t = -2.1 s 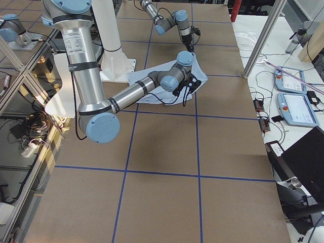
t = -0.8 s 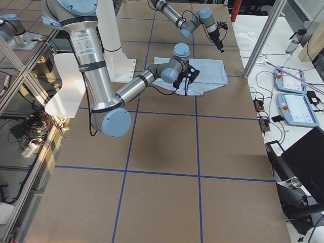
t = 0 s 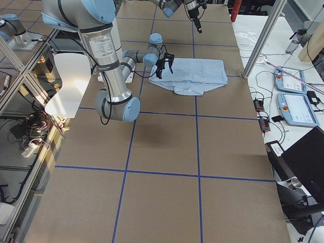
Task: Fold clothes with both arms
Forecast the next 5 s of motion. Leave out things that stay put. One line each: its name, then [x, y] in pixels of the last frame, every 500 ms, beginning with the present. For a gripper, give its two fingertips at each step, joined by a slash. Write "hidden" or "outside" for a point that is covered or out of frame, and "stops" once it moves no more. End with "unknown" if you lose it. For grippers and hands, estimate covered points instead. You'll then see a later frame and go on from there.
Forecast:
robot's right gripper: [164, 70]/[161, 79] [159, 71]/[160, 78] [157, 76]/[161, 82] [159, 80]/[163, 85] [160, 87]/[165, 92] [161, 88]/[165, 93] [163, 78]/[161, 86] [161, 75]/[153, 81] [158, 76]/[149, 80] stops

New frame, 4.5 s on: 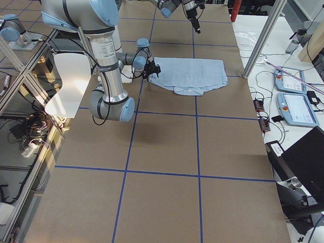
robot's left gripper: [197, 33]/[199, 34] [197, 32]/[199, 34] [197, 32]/[199, 34] [197, 32]/[199, 33] [196, 33]/[198, 34] [188, 40]/[191, 41] [167, 50]/[172, 51] [154, 56]/[159, 57] [153, 57]/[158, 59] [154, 58]/[158, 59] [156, 59]/[156, 60]

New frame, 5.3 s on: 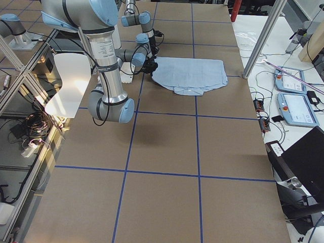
light blue shirt: [189, 75] [186, 76] [182, 77] [182, 77] [185, 77] [187, 77] [190, 77] stops
robot's left gripper: [155, 59]/[155, 59] [151, 52]/[151, 52] [150, 46]/[150, 46] [166, 48]/[166, 48] [184, 51]/[184, 51] [198, 54]/[198, 54] [206, 56]/[206, 56] [209, 58]/[209, 58] [214, 53]/[216, 54] [210, 44]/[211, 45] [199, 26]/[199, 29]
robot's right gripper: [152, 76]/[152, 76] [138, 73]/[138, 73] [144, 69]/[144, 69] [167, 68]/[167, 68] [187, 71]/[187, 71] [198, 74]/[198, 74] [203, 78]/[203, 78] [207, 80]/[207, 80] [216, 78]/[209, 82] [220, 81]/[212, 89] [218, 100]/[213, 110]

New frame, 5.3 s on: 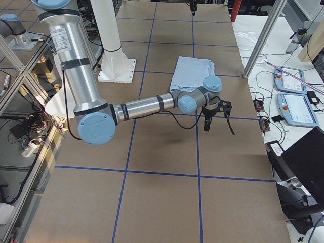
robot's left gripper: [196, 12]/[194, 16] outside/[191, 2] outside/[184, 0] outside outside outside stops
robot's right gripper: [209, 118]/[207, 130] [194, 144]/[195, 160] [185, 155]/[186, 171] [183, 153]/[184, 170] [182, 143]/[181, 160] [179, 143]/[179, 160] stops

